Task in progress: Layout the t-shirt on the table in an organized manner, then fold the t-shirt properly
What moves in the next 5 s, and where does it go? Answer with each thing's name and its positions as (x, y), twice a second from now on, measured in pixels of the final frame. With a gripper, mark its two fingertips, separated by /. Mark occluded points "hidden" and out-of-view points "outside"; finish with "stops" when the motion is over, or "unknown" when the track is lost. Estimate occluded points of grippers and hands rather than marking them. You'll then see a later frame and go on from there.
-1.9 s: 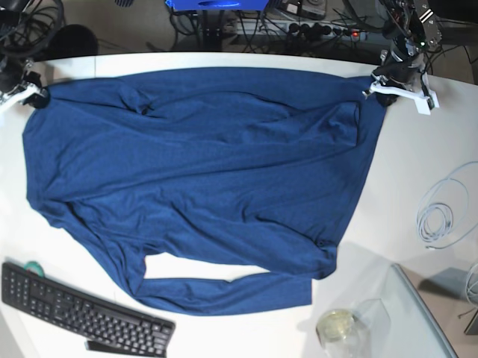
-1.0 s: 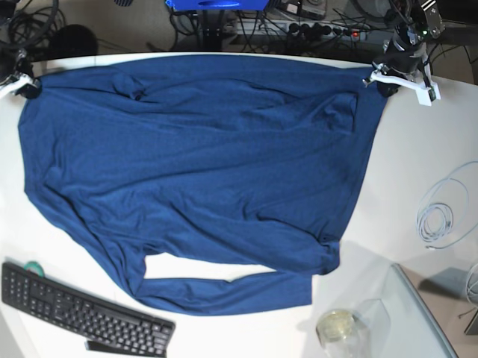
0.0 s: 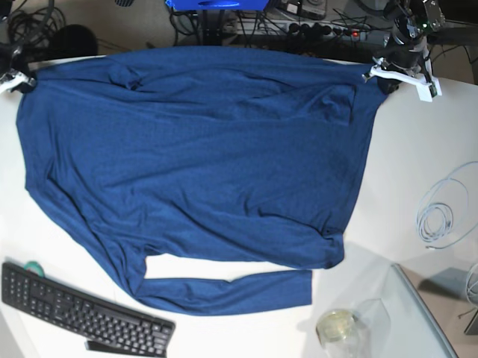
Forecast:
blue long-sleeved t-shirt: (196, 165) (196, 167) (195, 169) (195, 168) (196, 167) (196, 167) (196, 166) (196, 166) (196, 168) (196, 173) (195, 184)
robot's left gripper: (385, 90)/(385, 91) (380, 110)/(380, 110) (378, 103)/(377, 104) (379, 104)/(378, 104) (380, 104)/(379, 104) (380, 104)/(379, 104) (379, 100)/(378, 101) (384, 104)/(383, 105) (389, 103)/(388, 104) (389, 107)/(388, 107) (390, 129)/(390, 129)
robot's right gripper: (27, 94)/(27, 94) (26, 104)/(26, 104) (29, 107)/(24, 102) (37, 99)/(27, 87) (54, 90)/(42, 79) (56, 84)/(44, 75) (47, 84)/(46, 84) (42, 84)/(42, 84) (31, 85)/(30, 84) (36, 98)/(35, 97) (34, 124)/(33, 123)

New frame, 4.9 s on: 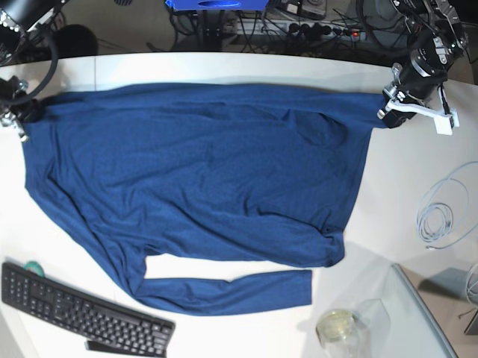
robot's left gripper: (389, 124)/(388, 124) (383, 143)/(383, 143) (369, 149)/(369, 150) (368, 156)/(367, 156) (376, 156)/(363, 168) (413, 164)/(391, 184) (384, 122)/(384, 123) (346, 118)/(346, 118) (344, 135)/(344, 135) (338, 164)/(338, 164) (351, 165)/(350, 165)
robot's right gripper: (33, 120)/(32, 119) (46, 132)/(46, 131) (37, 134)/(37, 133) (39, 135)/(38, 134) (38, 152)/(28, 134) (26, 159)/(10, 146) (34, 147)/(17, 137) stops

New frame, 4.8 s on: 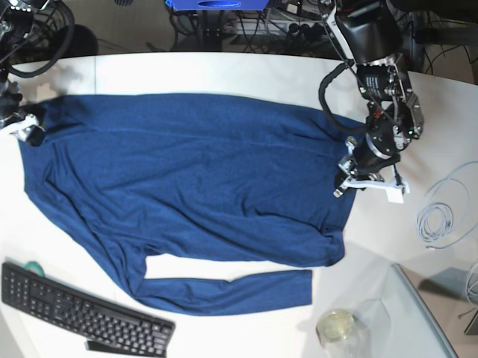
robot's left gripper: (341, 190)/(340, 190) (352, 134)/(351, 134) (341, 154)/(341, 154) (340, 160)/(340, 160) (322, 189)/(322, 190) (372, 140)/(372, 140) (369, 127)/(346, 151) (348, 140)/(338, 151) (345, 133)/(345, 134) (347, 129)/(347, 130) (347, 125)/(347, 126)
robot's right gripper: (34, 147)/(17, 136) (34, 148)/(17, 137) (35, 148)/(17, 137) (35, 148)/(17, 137) (35, 149)/(17, 138) (30, 138)/(12, 125) (37, 139)/(16, 127) (26, 117)/(10, 101) (38, 110)/(26, 92) (44, 124)/(32, 106) (50, 133)/(42, 119)

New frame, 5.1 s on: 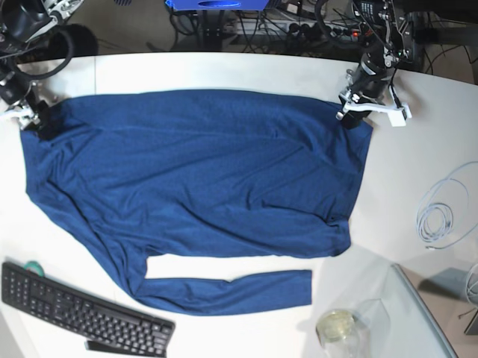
blue long-sleeved t-shirt: (193, 185) (193, 183) (193, 171) (195, 160) (197, 155) stops
robot's left gripper: (347, 125)/(347, 126) (347, 125)/(347, 126) (365, 122)/(364, 122) (369, 92)/(368, 92) (370, 90)/(370, 90) (385, 74)/(360, 100) (463, 88)/(444, 118) (381, 164)/(381, 164) (317, 157)/(317, 157) (319, 138)/(319, 138) (322, 135)/(322, 135)
robot's right gripper: (50, 132)/(42, 117) (56, 129)/(51, 120) (48, 97)/(48, 96) (46, 92)/(46, 92) (47, 92)/(46, 91) (46, 109)/(33, 92) (3, 129)/outside (56, 195)/(34, 190) (63, 205)/(38, 202) (49, 196)/(49, 195) (34, 200)/(34, 200)

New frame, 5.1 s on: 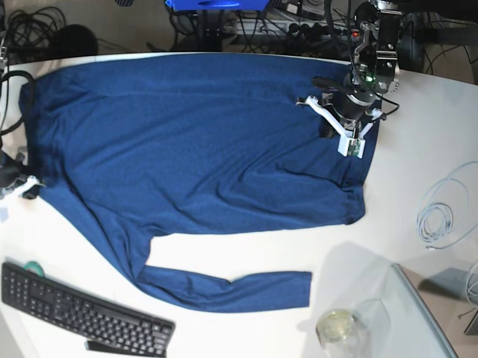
robot's left gripper: (322, 135)/(322, 135) (333, 136)/(333, 135) (350, 190)/(350, 190) (386, 197)/(365, 202) (372, 228)/(353, 236) (354, 223)/(351, 224) (351, 245)/(351, 246) (345, 263)/(345, 264) (352, 260)/(344, 264) (345, 212)/(330, 216) (348, 164)/(348, 164)
robot's right gripper: (32, 200)/(32, 200) (29, 199)/(29, 199) (56, 224)/(34, 224) (94, 203)/(71, 207) (102, 198)/(79, 203) (103, 192)/(80, 197) (114, 177)/(91, 184) (159, 157)/(136, 170) (168, 160)/(145, 174) (172, 165)/(150, 179) (172, 166)/(150, 181)

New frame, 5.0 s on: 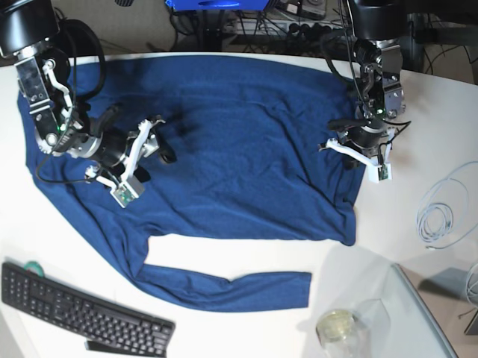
robot's left gripper: (348, 164)/(348, 164) (352, 152)/(352, 152) (346, 202)/(346, 202) (367, 173)/(367, 173) (414, 182)/(414, 182) (429, 162)/(429, 162) (428, 161)/(428, 161) (427, 161)/(427, 161) (423, 160)/(423, 160) (428, 160)/(427, 160) (428, 160)/(428, 160)
robot's right gripper: (172, 166)/(150, 181) (173, 165)/(150, 180) (170, 167)/(147, 181) (80, 228)/(58, 226) (79, 223)/(58, 220) (68, 221)/(68, 221) (73, 237)/(73, 237) (68, 209)/(67, 209) (88, 198)/(64, 202) (97, 228)/(73, 227) (107, 230)/(83, 228)

